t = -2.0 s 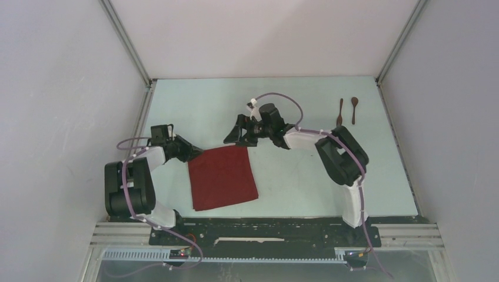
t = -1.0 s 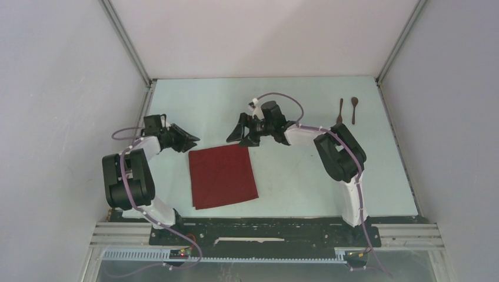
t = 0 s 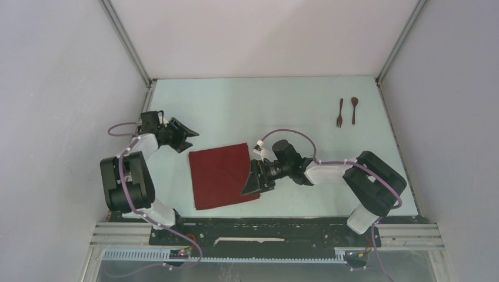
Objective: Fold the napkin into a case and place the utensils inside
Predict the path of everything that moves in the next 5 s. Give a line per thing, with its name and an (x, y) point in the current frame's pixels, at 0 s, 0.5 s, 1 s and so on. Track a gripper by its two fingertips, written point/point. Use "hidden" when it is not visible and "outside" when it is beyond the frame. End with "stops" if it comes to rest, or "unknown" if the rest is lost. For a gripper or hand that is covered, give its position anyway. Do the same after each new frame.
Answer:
dark red napkin: (223, 176) (223, 176) (223, 176) (223, 176) (225, 176) (240, 173) (252, 171) stops
robot's left gripper: (193, 144)/(198, 135) (196, 163)/(203, 152) (190, 156)/(200, 144) (193, 159)/(205, 148) (194, 157)/(205, 147) (210, 154)/(222, 144) (181, 153)/(195, 141) (166, 165)/(178, 151) (168, 165)/(180, 151) (169, 166)/(182, 153) (194, 177)/(203, 161)
robot's right gripper: (242, 193)/(251, 193) (241, 198)/(252, 198) (255, 193)/(267, 195) (254, 198)/(260, 199) (261, 194)/(261, 194) (290, 178)/(290, 178) (255, 176)/(273, 168) (235, 206)/(243, 198) (240, 209)/(248, 202) (247, 202)/(247, 202) (249, 194)/(249, 194)

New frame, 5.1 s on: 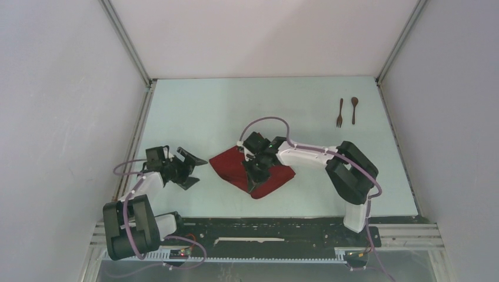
robot's left gripper: (198, 179)/(206, 163) (209, 171)/(214, 157) (217, 160)/(220, 154) (225, 148)/(227, 144) (225, 155)/(233, 143) (220, 162)/(231, 152) (219, 166)/(230, 152) (220, 159)/(227, 148) (217, 160)/(224, 149) (220, 156)/(222, 153) (223, 148)/(223, 148)
robot's right gripper: (250, 191)/(250, 191) (256, 184)/(256, 184) (260, 183)/(260, 183) (267, 182)/(267, 182) (269, 181)/(269, 181) (262, 189)/(262, 189) stops

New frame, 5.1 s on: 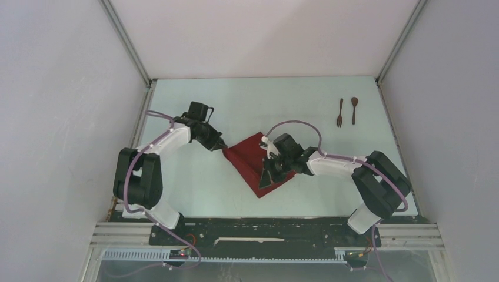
robot's left gripper: (225, 146)/(225, 146) (238, 142)/(238, 142) (242, 142)/(242, 142) (245, 143)/(245, 143) (245, 144)/(245, 144) (247, 143)/(247, 143) (247, 142)/(247, 142) (248, 141)/(248, 141) (244, 133)/(254, 123) (245, 131)/(245, 130) (244, 140)/(244, 140)
robot's right gripper: (260, 186)/(260, 186) (265, 186)/(265, 186) (267, 186)/(267, 186) (267, 186)/(267, 186) (269, 186)/(269, 186) (265, 172)/(277, 170) (245, 172)/(252, 172) (249, 174)/(256, 174) stops

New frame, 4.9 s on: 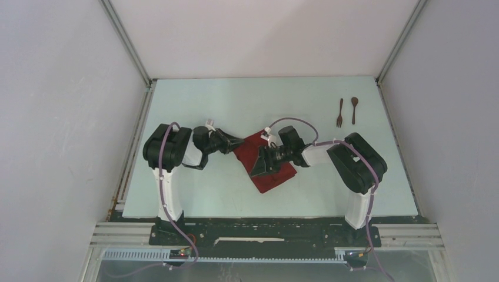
robot's left gripper: (244, 140)/(244, 140) (244, 140)/(244, 140) (244, 139)/(244, 139) (244, 139)/(244, 139) (244, 139)/(244, 139) (245, 139)/(245, 139) (240, 128)/(247, 120) (254, 154)/(268, 153) (259, 169)/(274, 173) (280, 180)/(293, 185) (277, 189)/(286, 193)
robot's right gripper: (251, 174)/(258, 174) (235, 151)/(244, 151) (229, 153)/(236, 156) (234, 163)/(241, 165) (244, 176)/(250, 178) (253, 189)/(259, 190) (289, 157)/(301, 162) (291, 169)/(297, 172) (280, 186)/(282, 186) (316, 163)/(326, 172) (318, 166)/(328, 175)

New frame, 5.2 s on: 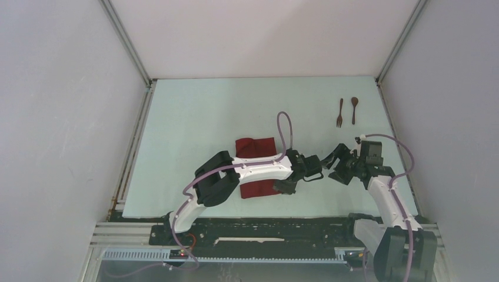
dark red napkin: (259, 167) (258, 167) (257, 167) (258, 167) (258, 168) (256, 168) (252, 167) (248, 166) (245, 167) (243, 168) (238, 167)
robot's left gripper: (278, 190)/(282, 192) (274, 188)/(274, 188) (272, 185)/(272, 185) (274, 184)/(274, 184) (274, 185)/(274, 185) (273, 187)/(273, 187) (265, 188)/(265, 188) (255, 190)/(255, 190) (248, 193)/(248, 193) (243, 195)/(243, 195) (234, 192)/(243, 192)
robot's right gripper: (318, 165)/(328, 175) (309, 163)/(319, 174) (277, 160)/(284, 170) (270, 149)/(275, 158) (270, 149)/(273, 153) (273, 152)/(273, 152) (262, 146)/(262, 146) (253, 148)/(253, 148) (245, 150)/(245, 150) (240, 153)/(240, 153) (232, 152)/(232, 152)

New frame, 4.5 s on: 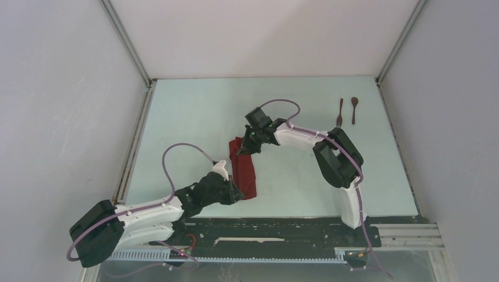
dark red napkin: (243, 168) (237, 167) (234, 167) stops
robot's left gripper: (243, 195)/(243, 195) (233, 189)/(243, 189) (214, 177)/(218, 173) (214, 168)/(217, 165) (208, 154)/(210, 152) (204, 158)/(211, 152) (207, 148)/(216, 140) (215, 146)/(220, 141) (217, 144)/(217, 144) stops
robot's right gripper: (239, 153)/(239, 153) (232, 151)/(232, 151) (228, 151)/(228, 151) (227, 155)/(227, 155) (220, 152)/(224, 153) (223, 154)/(225, 154) (222, 154)/(222, 154) (221, 154)/(222, 154) (220, 155)/(225, 154) (216, 147)/(221, 144) (216, 149)/(221, 146)

